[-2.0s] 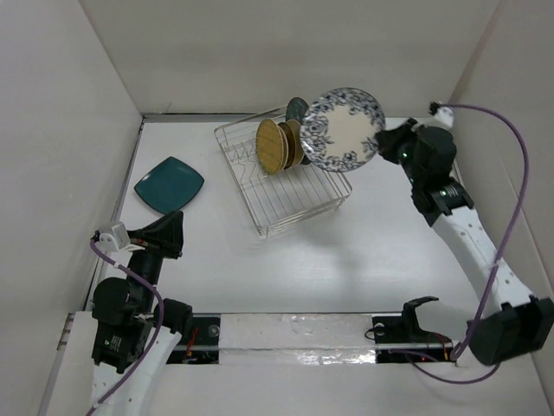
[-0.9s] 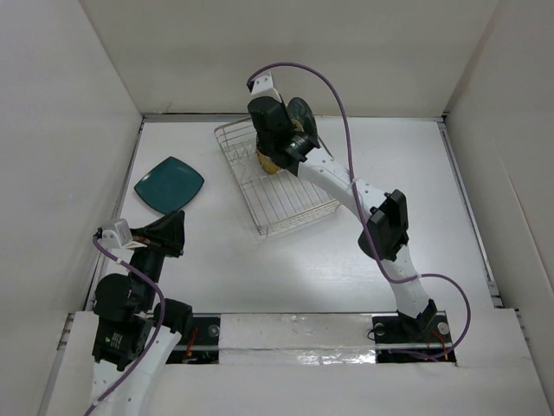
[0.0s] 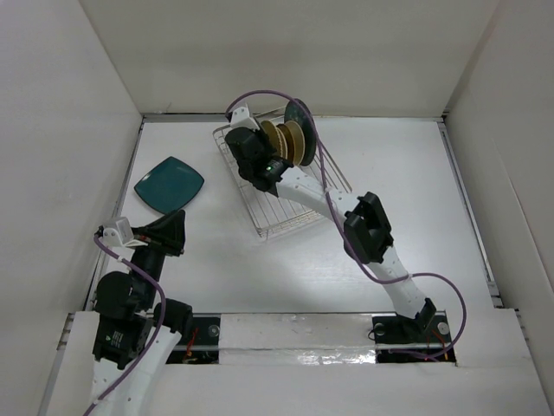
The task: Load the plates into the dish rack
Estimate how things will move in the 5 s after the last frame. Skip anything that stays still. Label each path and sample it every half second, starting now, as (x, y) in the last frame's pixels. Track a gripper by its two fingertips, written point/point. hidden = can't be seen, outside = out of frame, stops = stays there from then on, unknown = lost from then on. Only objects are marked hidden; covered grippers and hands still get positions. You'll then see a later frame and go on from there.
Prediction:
teal square plate: (169, 185) (169, 185) (169, 185) (169, 185) (169, 185) (169, 185) (171, 185) (173, 185) (178, 191) (181, 195) (182, 197)
robot's left gripper: (177, 209)/(182, 209) (184, 203)/(190, 202) (199, 193)/(206, 190) (175, 215)/(184, 199) (166, 225)/(170, 208) (169, 218)/(171, 205) (170, 211)/(170, 208) (180, 214)/(180, 212) (183, 228)/(185, 216) (184, 227)/(185, 219) (182, 221)/(182, 218)
robot's right gripper: (263, 137)/(263, 137) (255, 149)/(282, 142) (303, 186)/(304, 186) (293, 221)/(306, 216) (294, 219)/(307, 213) (295, 217)/(307, 213) (298, 215)/(310, 211) stops

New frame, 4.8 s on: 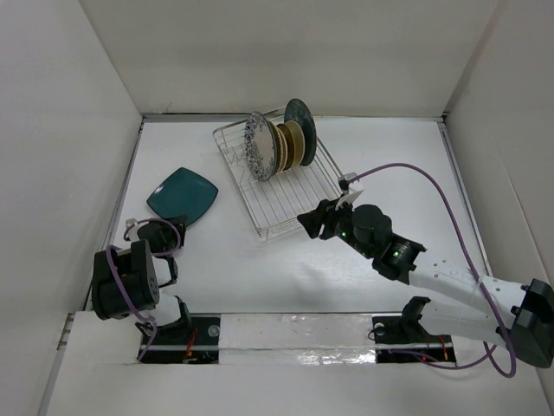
teal square plate: (182, 197) (183, 197) (184, 197) (179, 184) (174, 167) (198, 168) (220, 169) (226, 169) (234, 155) (250, 124) (249, 118)
robot's left gripper: (182, 223)/(183, 215) (180, 217)/(180, 215) (183, 220)/(182, 219) (180, 215)/(180, 213) (168, 196)/(168, 195) (187, 198)/(187, 197) (200, 196)/(200, 196) (204, 196)/(205, 195) (204, 192)/(205, 191) (204, 198)/(209, 194) (209, 185)/(222, 186)
robot's right gripper: (298, 215)/(310, 211) (298, 214)/(310, 210) (294, 215)/(312, 208) (279, 208)/(298, 199) (264, 195)/(264, 195) (239, 159)/(257, 151) (230, 167)/(243, 158) (237, 166)/(238, 164) (242, 157)/(243, 157) (267, 117)/(270, 117) (253, 114)/(257, 114)

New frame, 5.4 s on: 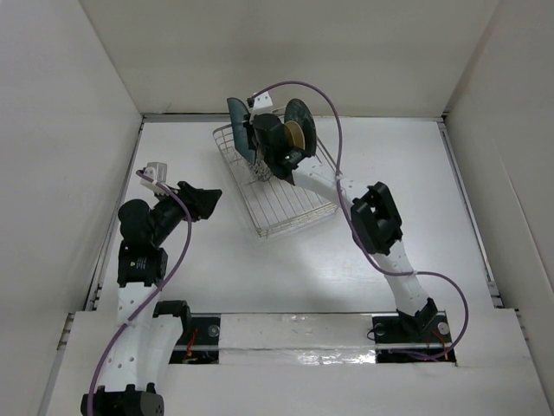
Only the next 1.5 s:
teal square plate: (242, 131) (243, 140) (245, 148) (246, 153)
robot's left gripper: (204, 189)/(219, 190) (203, 189)/(218, 190) (200, 190)/(216, 190) (192, 189)/(210, 188)
robot's right gripper: (249, 127)/(252, 126) (242, 144)/(246, 143) (244, 163)/(262, 159) (244, 141)/(274, 137)

